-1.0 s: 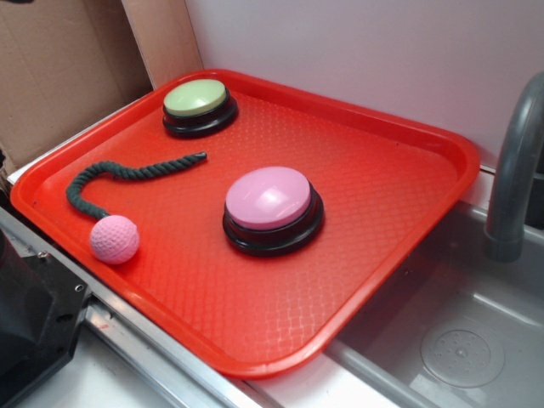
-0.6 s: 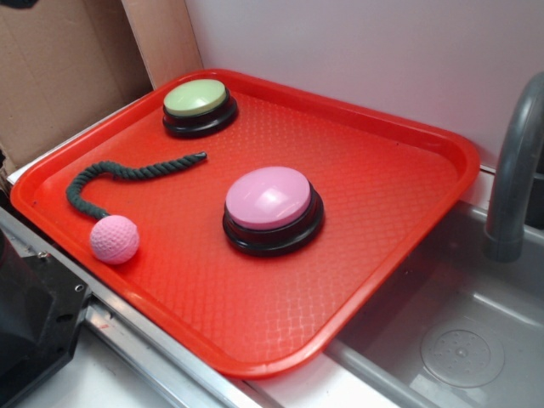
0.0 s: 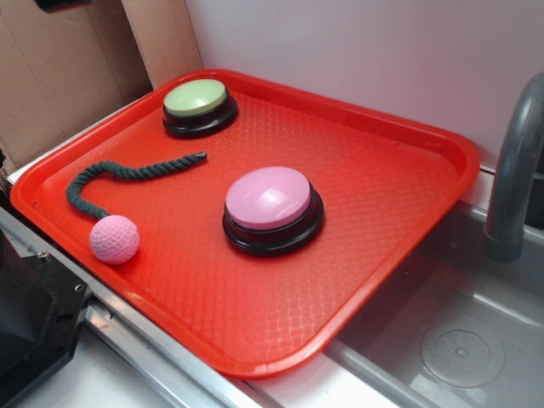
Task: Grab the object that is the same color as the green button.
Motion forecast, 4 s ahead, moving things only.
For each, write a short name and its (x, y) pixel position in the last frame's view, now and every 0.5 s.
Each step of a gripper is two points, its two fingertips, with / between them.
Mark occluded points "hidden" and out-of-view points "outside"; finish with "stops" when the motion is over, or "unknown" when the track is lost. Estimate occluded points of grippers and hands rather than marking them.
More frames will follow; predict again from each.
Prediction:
dark green rope: (120, 173) (120, 173) (120, 173) (120, 173) (120, 173) (119, 171) (117, 160) (113, 138) (110, 115)
robot's right gripper: outside/(70, 14) (20, 85)/(93, 61) (47, 136)/(105, 107) (75, 166)/(125, 137) (85, 184)/(130, 156) (98, 179)/(131, 159) (106, 175)/(123, 165) (98, 132)/(114, 125) (102, 71)/(121, 70)

